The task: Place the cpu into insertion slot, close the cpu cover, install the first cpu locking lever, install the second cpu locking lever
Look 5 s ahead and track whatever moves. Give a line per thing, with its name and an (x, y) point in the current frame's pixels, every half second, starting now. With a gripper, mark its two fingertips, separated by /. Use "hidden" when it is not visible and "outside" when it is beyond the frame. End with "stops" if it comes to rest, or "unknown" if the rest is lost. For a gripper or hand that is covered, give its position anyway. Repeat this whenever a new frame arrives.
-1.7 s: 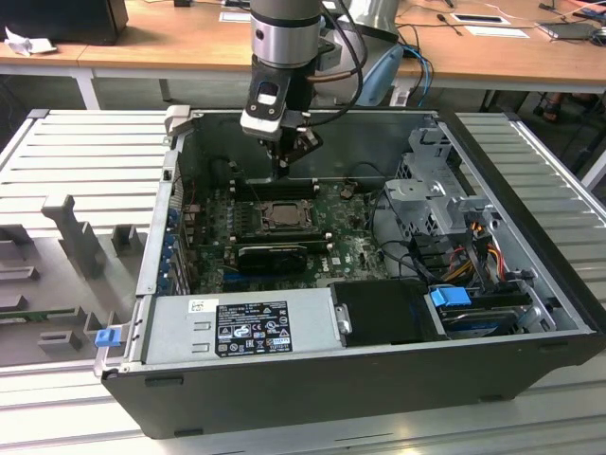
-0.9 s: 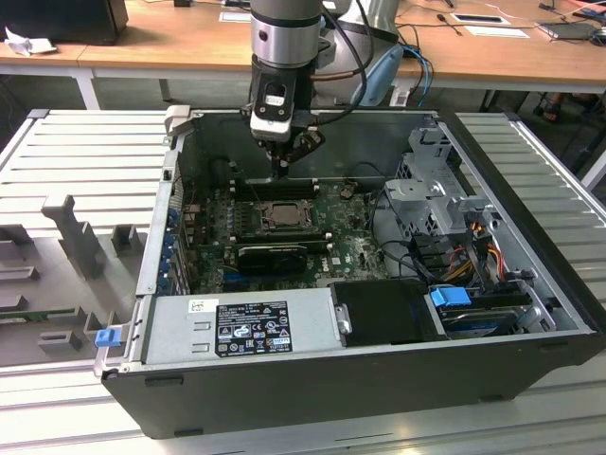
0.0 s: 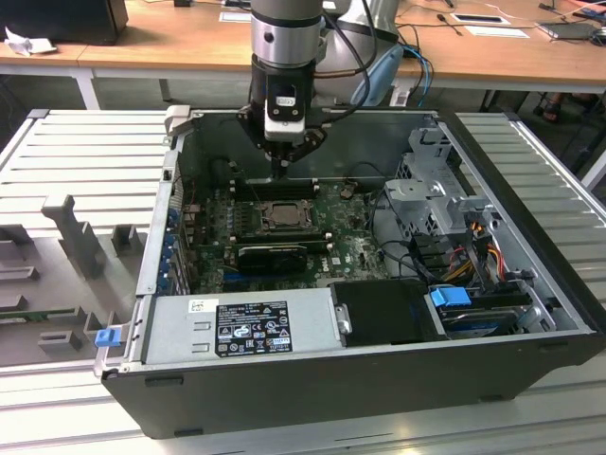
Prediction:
gripper: (279, 177)/(278, 177) (279, 177)/(278, 177) (279, 177)/(278, 177) (278, 178)/(278, 178) (278, 178)/(278, 178) (271, 178)/(271, 178) (272, 179)/(271, 179) (260, 180)/(259, 180) (244, 182)/(244, 182) (238, 186)/(238, 186) (238, 187)/(238, 187)

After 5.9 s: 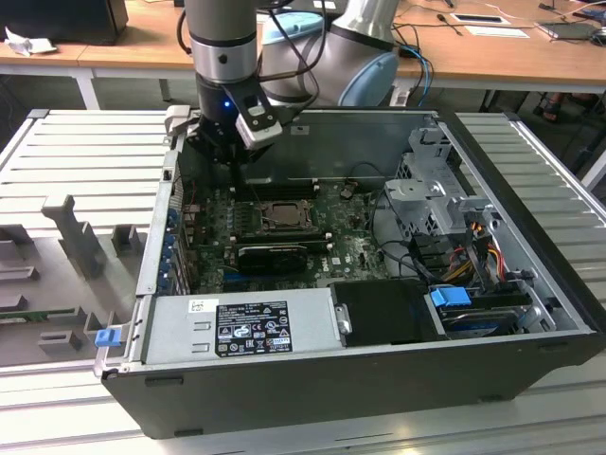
metal CPU locking lever: (255, 191) (256, 191) (258, 191) (259, 190) (261, 190) (274, 191) (280, 192) stops
gripper: (237, 182)/(236, 182) (237, 180)/(237, 180) (246, 179)/(246, 179) (253, 179)/(252, 179) (256, 180)/(255, 180) (259, 180)/(259, 180) (263, 180)/(262, 180) stops

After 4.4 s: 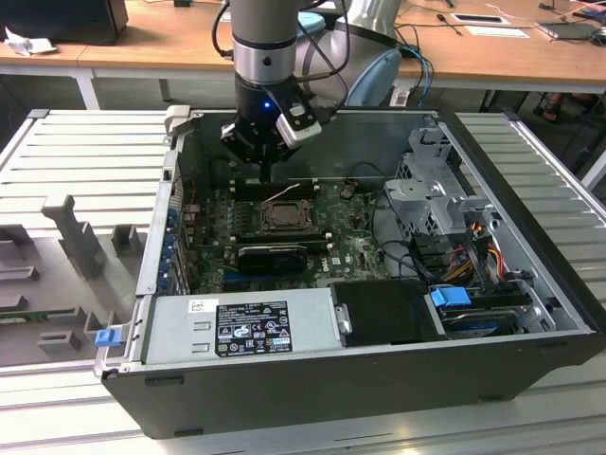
gripper: (266, 181)/(266, 181) (266, 181)/(266, 181) (267, 181)/(267, 181) (267, 179)/(267, 179) (270, 180)/(270, 180) (271, 180)/(271, 180) (271, 180)/(271, 180) (273, 180)/(273, 180) (276, 182)/(275, 182) (278, 185)/(278, 185) (281, 188)/(281, 188)

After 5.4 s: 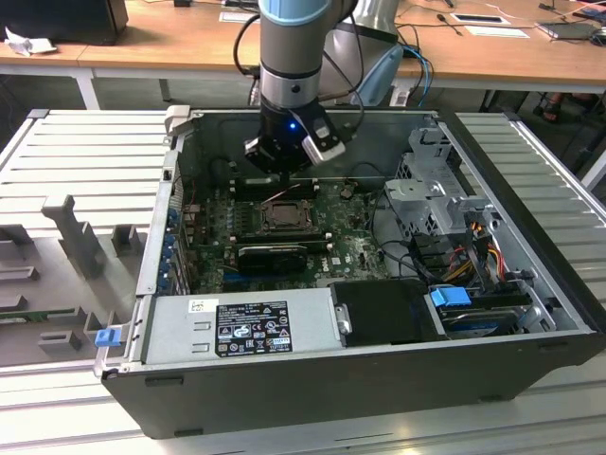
gripper: (284, 188)/(284, 189) (288, 190)/(287, 190) (290, 191)/(290, 191) (291, 194)/(291, 194) stops

